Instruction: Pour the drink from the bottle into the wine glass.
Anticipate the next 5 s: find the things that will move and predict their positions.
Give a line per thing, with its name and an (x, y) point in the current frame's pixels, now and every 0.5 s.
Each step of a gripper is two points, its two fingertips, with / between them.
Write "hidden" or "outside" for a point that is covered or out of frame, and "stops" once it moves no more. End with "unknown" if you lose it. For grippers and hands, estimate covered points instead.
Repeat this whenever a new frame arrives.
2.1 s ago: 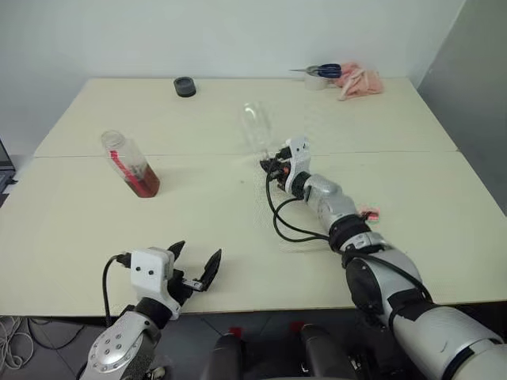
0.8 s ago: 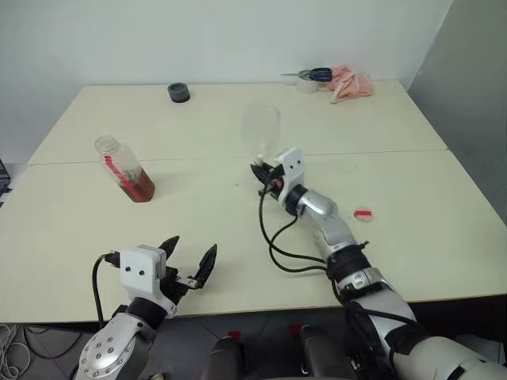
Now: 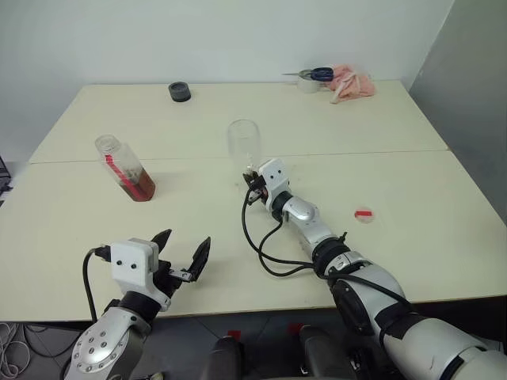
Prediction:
clear wine glass: (246, 154) (250, 154) (249, 153) (256, 154) (259, 154) (260, 153) (261, 153) (261, 153) (261, 153) (263, 152) (266, 152)
clear bottle with red stripe: (126, 169) (126, 169) (126, 169) (127, 169) (130, 166) (133, 164) (134, 163) (134, 163) (133, 163) (139, 159) (158, 152)
left gripper: (171, 230)/(210, 237) (171, 221)/(209, 229) (171, 222)/(209, 229) (158, 225)/(198, 229) (123, 211)/(164, 211) (104, 197)/(144, 196) (104, 186)/(143, 187) (110, 171)/(148, 174) (119, 162)/(156, 164) (127, 158)/(159, 160) (143, 150)/(173, 153)
right gripper: (243, 174)/(250, 171) (234, 179)/(257, 167) (237, 183)/(261, 167) (257, 190)/(280, 173) (269, 208)/(285, 178) (274, 215)/(286, 178) (274, 211)/(288, 174) (276, 210)/(290, 174) (277, 209)/(293, 173) (280, 199)/(299, 165) (285, 180)/(311, 151)

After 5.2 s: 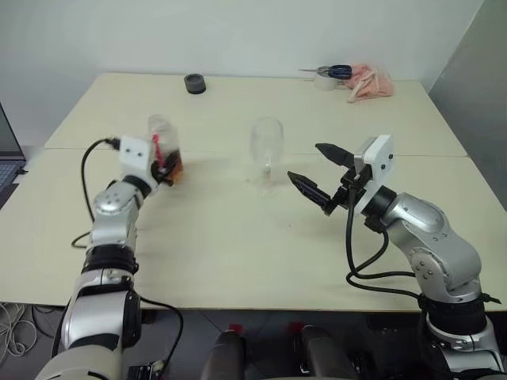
clear bottle with red stripe: (165, 150) (215, 107) (221, 99) (220, 98) (219, 98) (218, 98) (215, 95) (218, 94) (217, 90) stops
left gripper: (149, 146)/(178, 150) (201, 102)/(230, 113) (208, 89)/(235, 110) (212, 85)/(231, 110) (217, 84)/(226, 110) (222, 82)/(221, 111) (223, 78)/(217, 107) (226, 79)/(216, 106) (226, 76)/(214, 103) stops
right gripper: (287, 172)/(315, 145) (286, 158)/(316, 132) (278, 148)/(309, 121) (276, 145)/(307, 119) (275, 144)/(306, 118) (274, 143)/(305, 118) (272, 145)/(303, 120) stops

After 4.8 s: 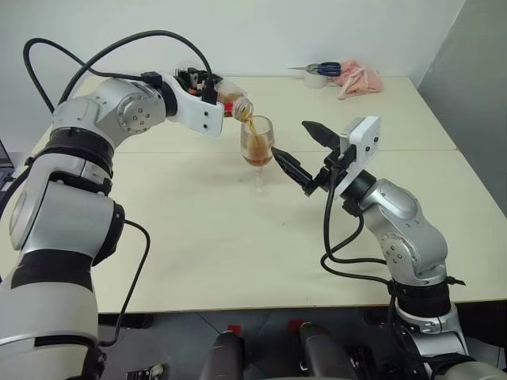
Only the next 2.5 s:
clear bottle with red stripe: (215, 91) (215, 89) (215, 67) (197, 89) (171, 132) (159, 157)
left gripper: (223, 78)/(210, 104) (222, 76)/(211, 103) (218, 50)/(222, 80) (184, 79)/(209, 96) (156, 126)/(184, 133) (138, 155)/(174, 156)
right gripper: (271, 147)/(302, 123) (272, 147)/(302, 123) (272, 147)/(302, 123) (275, 172)/(300, 144) (278, 202)/(297, 170) (281, 218)/(296, 185)

